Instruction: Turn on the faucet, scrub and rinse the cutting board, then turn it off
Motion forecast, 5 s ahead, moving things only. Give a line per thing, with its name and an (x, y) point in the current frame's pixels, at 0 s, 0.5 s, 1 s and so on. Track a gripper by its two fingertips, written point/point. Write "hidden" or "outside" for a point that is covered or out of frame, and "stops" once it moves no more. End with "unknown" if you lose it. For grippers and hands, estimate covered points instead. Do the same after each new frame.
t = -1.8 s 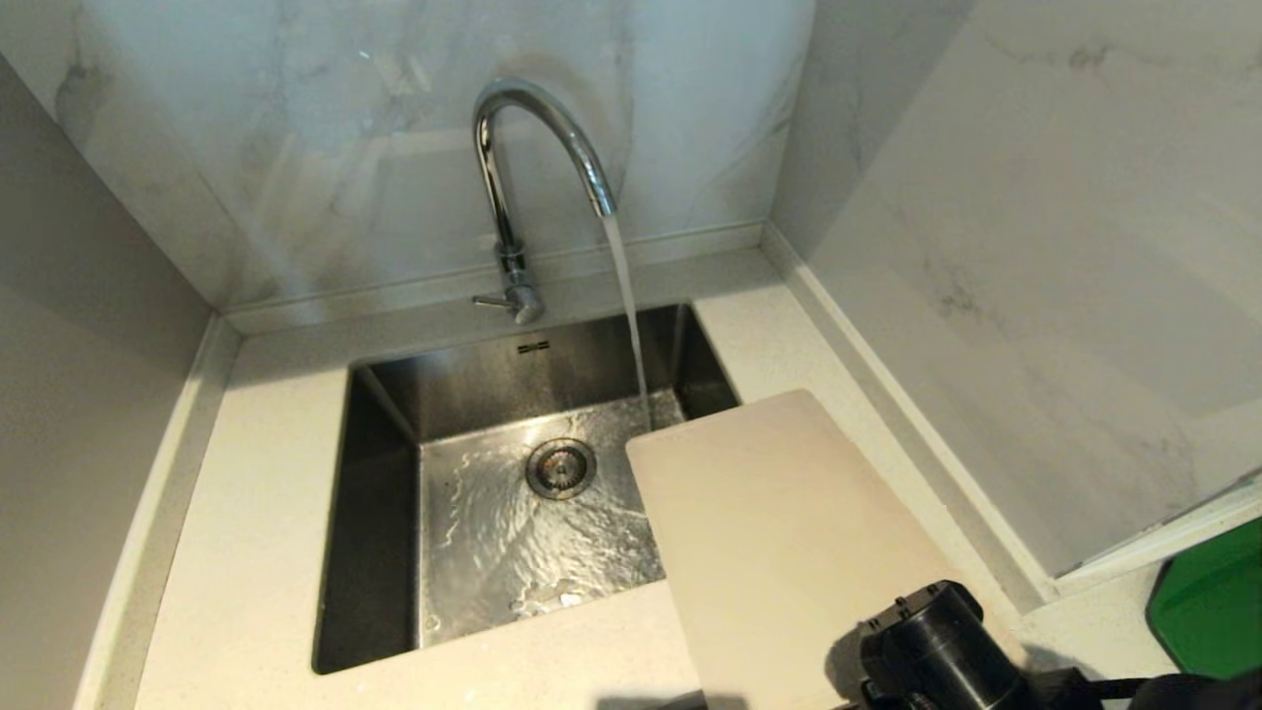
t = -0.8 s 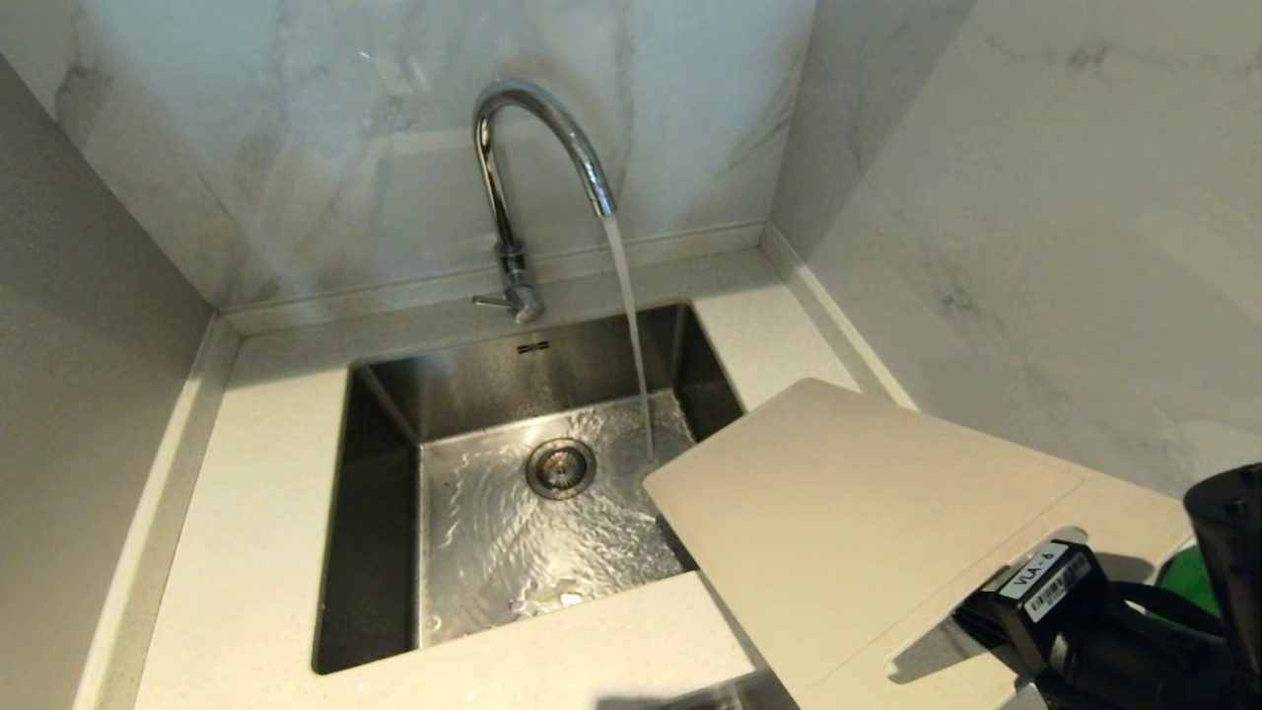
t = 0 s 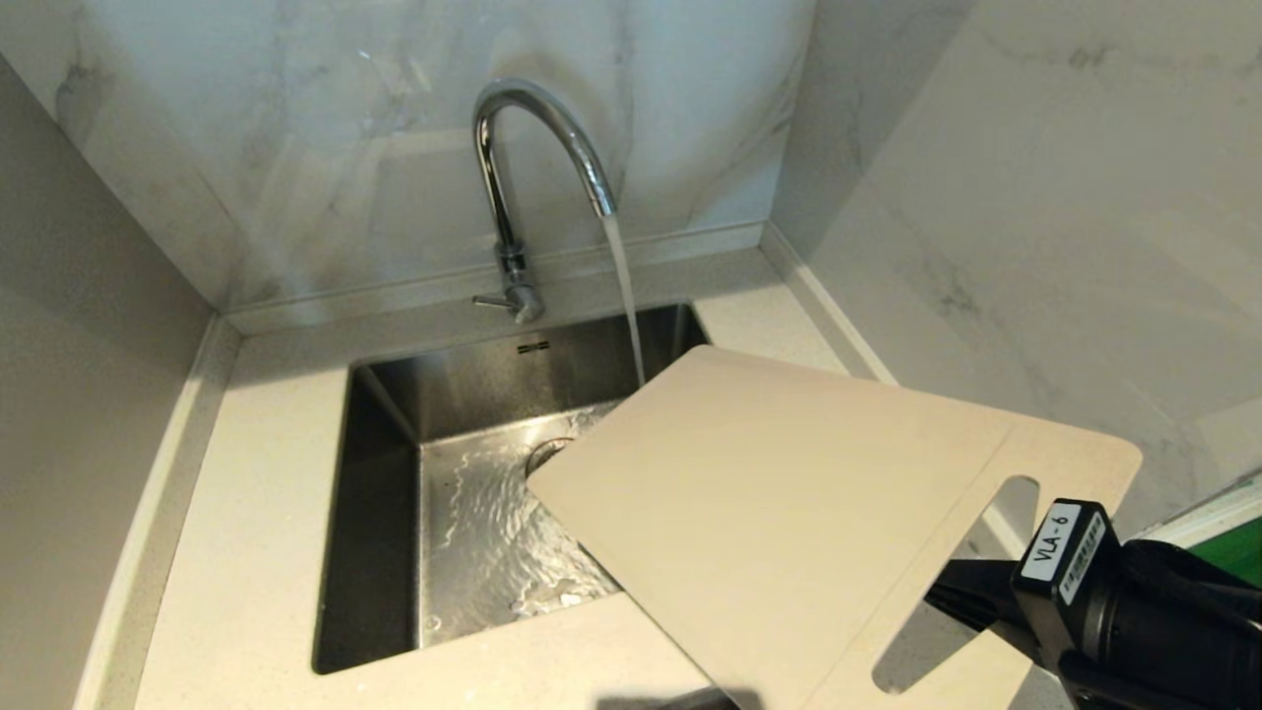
beige cutting board: (834, 536) (809, 500) (785, 463) (765, 485) (751, 525) (744, 528) (731, 484) (726, 471) (718, 479) (705, 490) (687, 466)
robot's right gripper: (921, 583)/(914, 571) (910, 562)/(902, 550) (888, 472)/(881, 463) (870, 466)/(862, 460) (865, 502)/(856, 498) (846, 496)/(837, 493) (829, 448)/(821, 444) (823, 445)/(814, 442) (813, 453)/(804, 450) (798, 463)/(788, 460) (786, 451)/(777, 448)

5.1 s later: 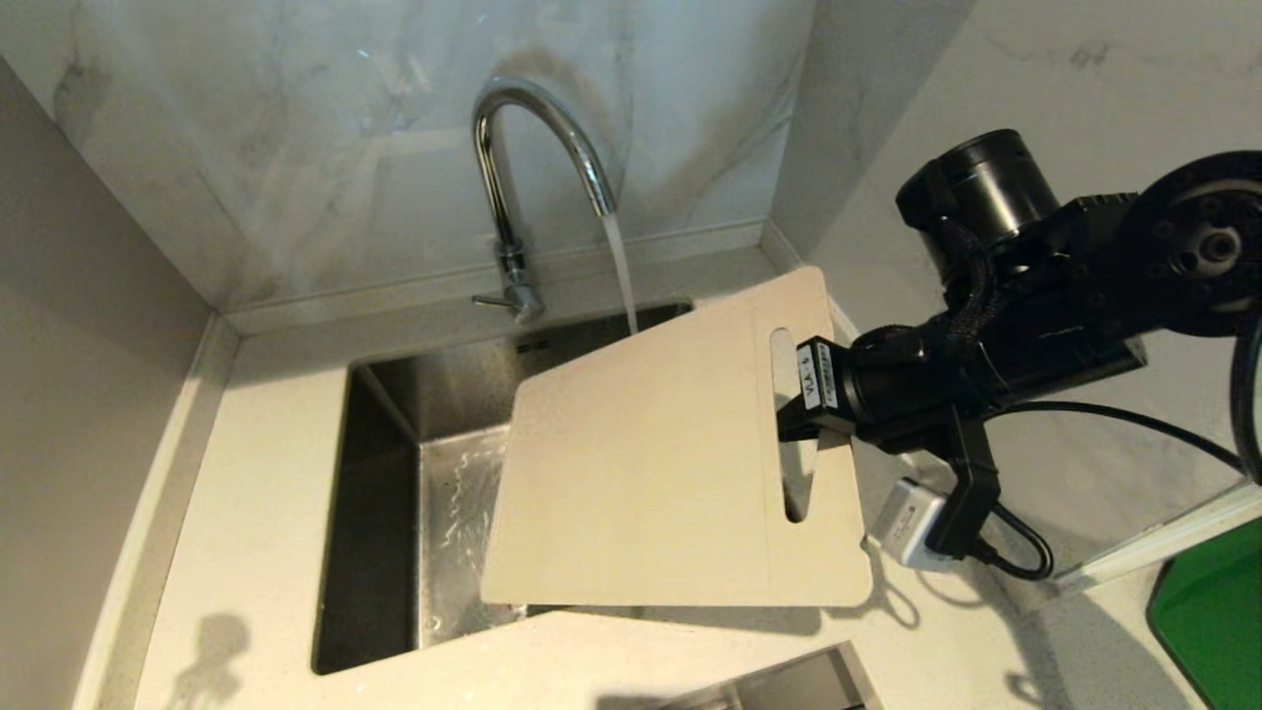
beige cutting board: (682, 458) (666, 451) (659, 450) (652, 440) (643, 427) (637, 415) (631, 405) (626, 400) (623, 401) (610, 406) (592, 401)
yellow and green sponge: hidden hidden hidden hidden (1, 210) (5, 199) (8, 191) (8, 190) (8, 188) (10, 189) (61, 200)
robot's left gripper: outside outside outside outside outside (0, 164)/(1, 164) (1, 165)/(3, 165) (2, 165)/(4, 165) (2, 165)/(4, 164) (3, 165)/(4, 165) (59, 199)/(60, 199)
robot's right gripper: (777, 438)/(768, 435) (752, 426)/(743, 423) (741, 429)/(733, 426) (731, 421)/(723, 418) (725, 409)/(717, 406) (724, 403)/(716, 401) (710, 392)/(703, 389) (702, 380)/(695, 378) (699, 380)/(693, 377) (687, 390)/(680, 388) (688, 374)/(681, 372)

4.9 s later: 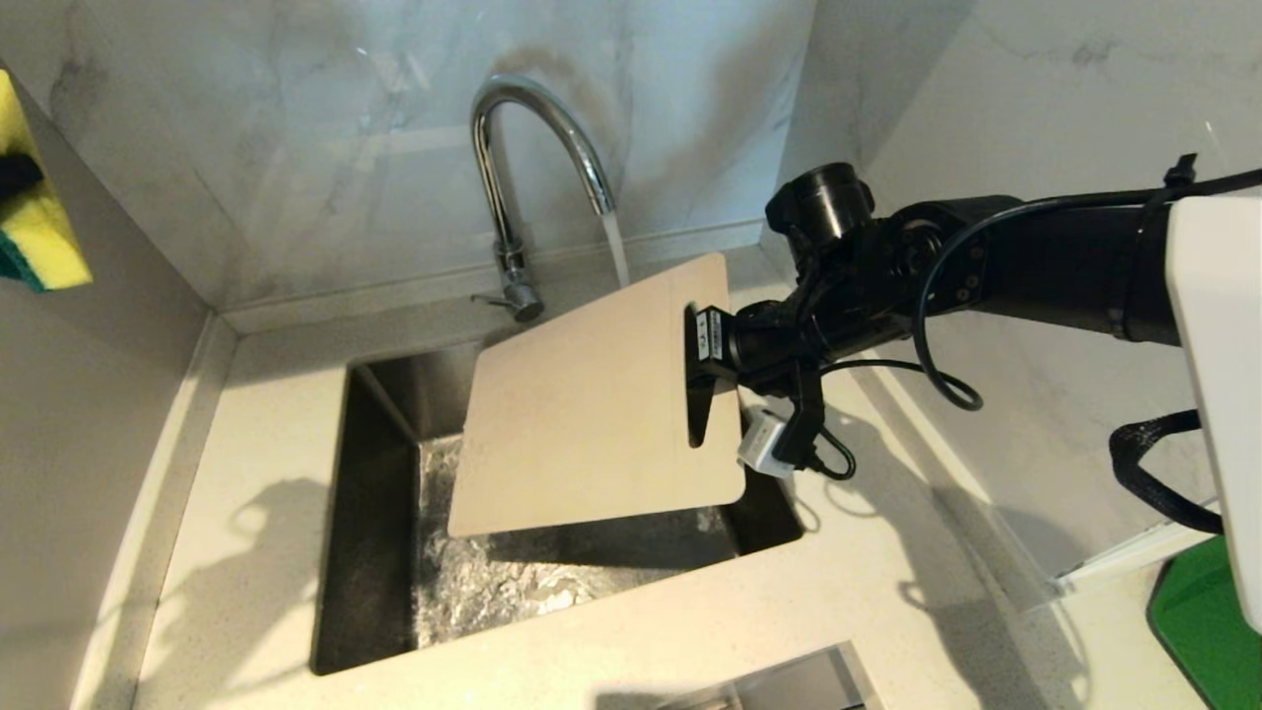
beige cutting board: (601, 404) (566, 393) (545, 402) (524, 412) (528, 410) (534, 410) (541, 412) (536, 412) stops
yellow and green sponge: (22, 183) (169, 244) (318, 248) (467, 247) (500, 287) (465, 328) (402, 377) (364, 396) (389, 347) (481, 335) (502, 380)
robot's left gripper: (27, 182)/(28, 182) (183, 250)/(185, 250) (342, 226)/(343, 225) (474, 245)/(475, 244) (507, 285)/(508, 284) (464, 332)/(466, 331) (398, 382)/(399, 381) (363, 406)/(364, 405) (369, 349)/(370, 348) (498, 324)/(500, 323) (509, 389)/(511, 388)
robot's right gripper: (686, 384)/(679, 381) (661, 367)/(653, 364) (620, 373)/(612, 370) (618, 374)/(610, 372) (622, 372)/(613, 369) stops

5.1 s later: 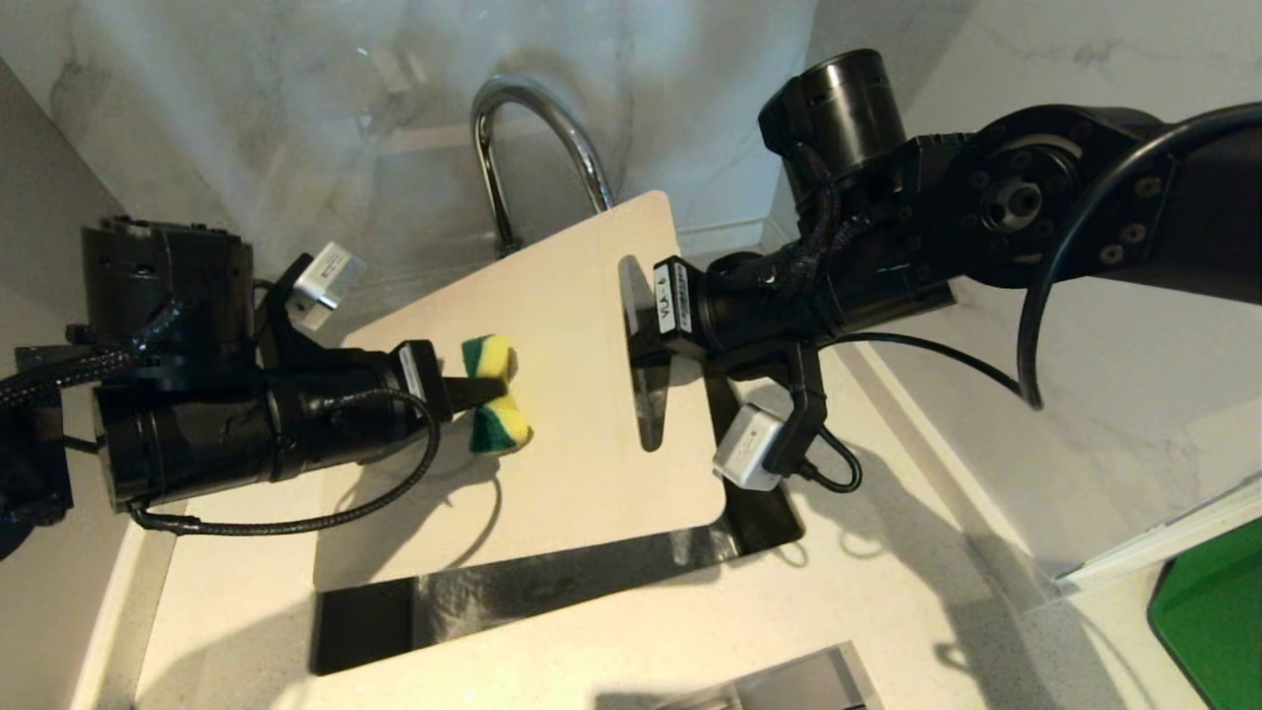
beige cutting board: (532, 404) (549, 408) (544, 410) (539, 412) (540, 413) (538, 412) (534, 402) (533, 398) (533, 394) (535, 381) (543, 375)
yellow and green sponge: (495, 394) (421, 441) (370, 436) (327, 421) (379, 334) (405, 350) (353, 389) (383, 380) (412, 371) (448, 425) (446, 476)
robot's left gripper: (495, 396)/(496, 395) (421, 445)/(422, 444) (349, 463)/(350, 462) (329, 426)/(330, 425) (389, 328)/(391, 327) (403, 354)/(404, 353) (335, 399)/(336, 398) (306, 374)/(307, 373) (380, 330)/(381, 329) (474, 439)/(476, 439) (451, 473)/(453, 473)

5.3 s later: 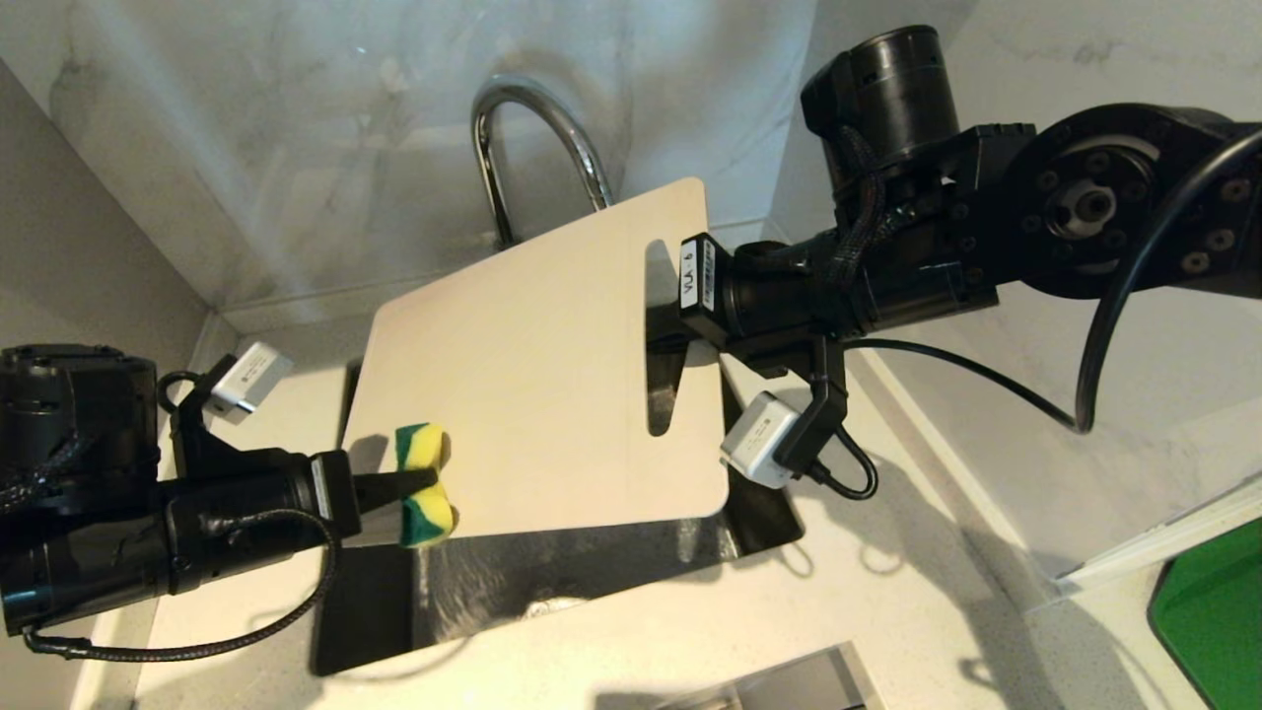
beige cutting board: (550, 377) (550, 381) (543, 390) (546, 407) (569, 420) (587, 421) (597, 408) (605, 397) (602, 399) (610, 409) (563, 435)
yellow and green sponge: (424, 483) (345, 512) (284, 498) (258, 405) (250, 279) (257, 236) (260, 233) (262, 231) (264, 232) (269, 237) (333, 269)
robot's left gripper: (423, 487)/(424, 486) (343, 512)/(344, 511) (281, 520)/(282, 520) (259, 410)/(259, 409) (270, 264)/(270, 263) (273, 243)/(273, 241) (273, 233)/(273, 231) (281, 238)/(281, 236) (282, 238)/(282, 236) (286, 242)/(286, 240) (338, 271)/(338, 269)
robot's right gripper: (640, 346)/(632, 342) (644, 346)/(636, 341) (647, 347)/(640, 342) (648, 373)/(641, 369) (660, 392)/(654, 388) (675, 399)/(670, 395) (689, 385)/(684, 382) (696, 374)/(692, 370) (697, 375)/(692, 372) (696, 392)/(692, 389) (659, 404)/(653, 400)

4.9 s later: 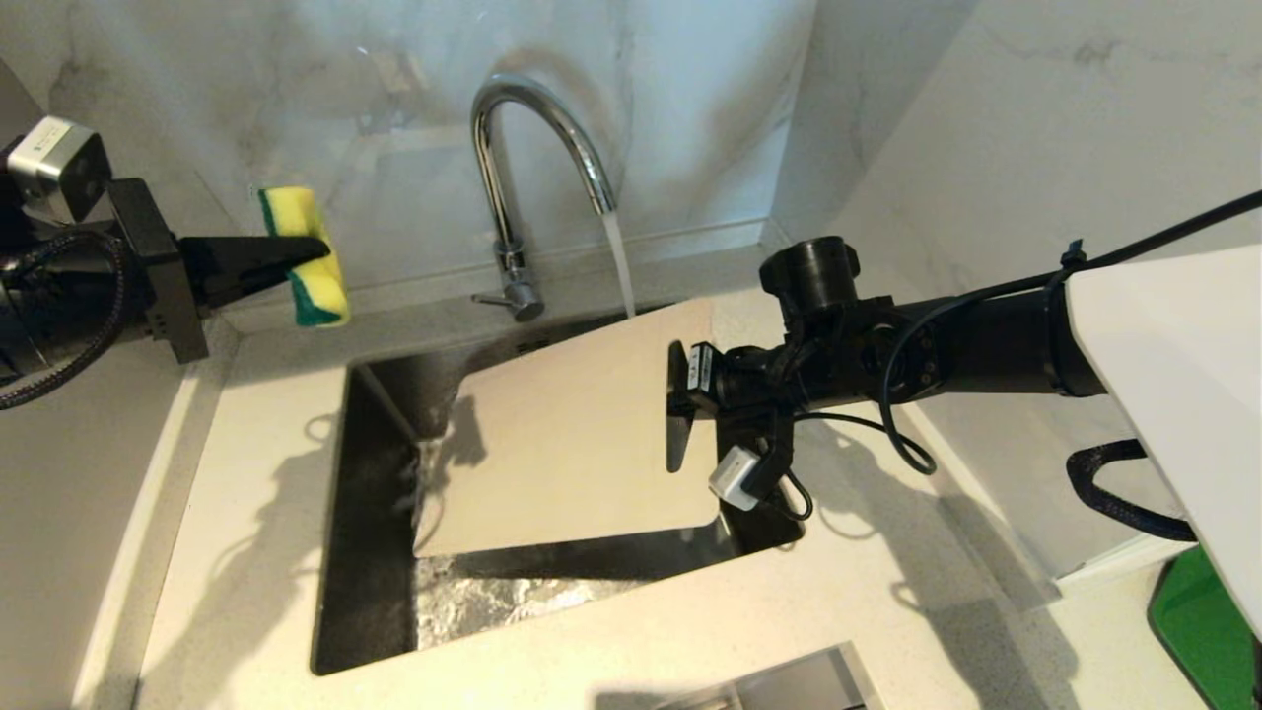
beige cutting board: (578, 436) (522, 431) (505, 428) (510, 436) (530, 438) (529, 432) (526, 426) (521, 429) (519, 437) (526, 443) (534, 446)
yellow and green sponge: (306, 256) (409, 304) (497, 361) (510, 382) (463, 430) (397, 465) (364, 458) (421, 374) (508, 297) (535, 304) (503, 345)
robot's left gripper: (321, 262)/(321, 260) (416, 306)/(416, 305) (498, 362)/(499, 361) (510, 382)/(511, 381) (459, 434)/(460, 433) (391, 471)/(392, 470) (353, 473)/(354, 473) (428, 376)/(429, 375) (516, 283)/(517, 282) (559, 309)/(560, 308) (498, 352)/(499, 351)
robot's right gripper: (666, 407)/(661, 404) (626, 397)/(620, 394) (611, 393)/(605, 389) (614, 398)/(608, 395) (615, 399)/(610, 396) (616, 396)/(610, 393) (619, 390)/(613, 387) (620, 388)/(615, 384) (623, 403)/(618, 399) stops

